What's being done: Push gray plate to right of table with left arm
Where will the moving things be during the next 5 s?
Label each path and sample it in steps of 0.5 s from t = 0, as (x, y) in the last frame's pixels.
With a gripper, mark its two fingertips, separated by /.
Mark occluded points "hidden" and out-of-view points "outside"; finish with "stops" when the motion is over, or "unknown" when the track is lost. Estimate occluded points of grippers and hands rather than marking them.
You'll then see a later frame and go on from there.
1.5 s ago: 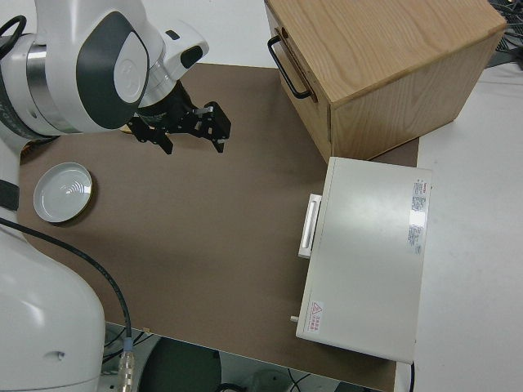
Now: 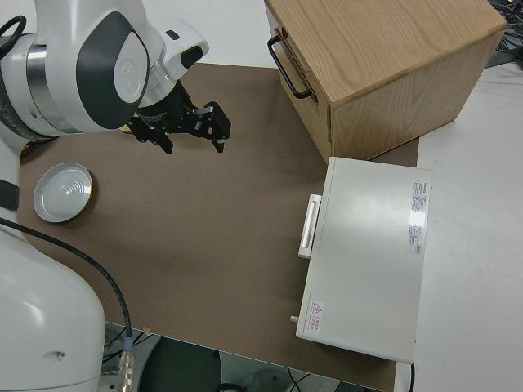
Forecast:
gray plate: (63, 192) (63, 192) (63, 192) (63, 192) (63, 192) (63, 192) (69, 193) (74, 193) (88, 197) (115, 206) (142, 216)
left gripper: outside outside outside outside outside (42, 191)/(44, 189) (45, 193)/(48, 191) (49, 196)/(51, 193) (61, 202)/(63, 199) (86, 214)/(88, 211) (112, 225)/(113, 223)

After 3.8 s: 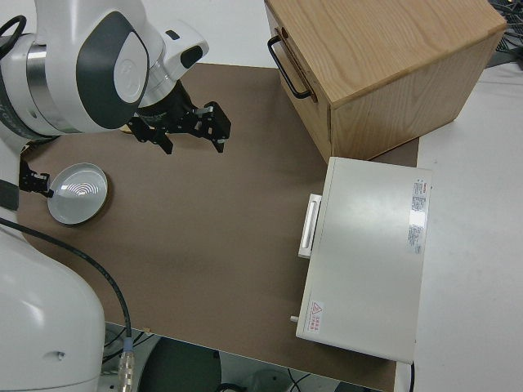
gray plate: (78, 194) (104, 203) (131, 212) (152, 219) (160, 220) (168, 222) stops
left gripper: (51, 197)/(53, 194) (76, 209)/(78, 206) (102, 221)/(103, 218) (123, 229)/(124, 227) (134, 230)/(136, 227) (146, 231)/(148, 228) (120, 211)/(122, 209) (89, 191)/(92, 189) outside outside outside

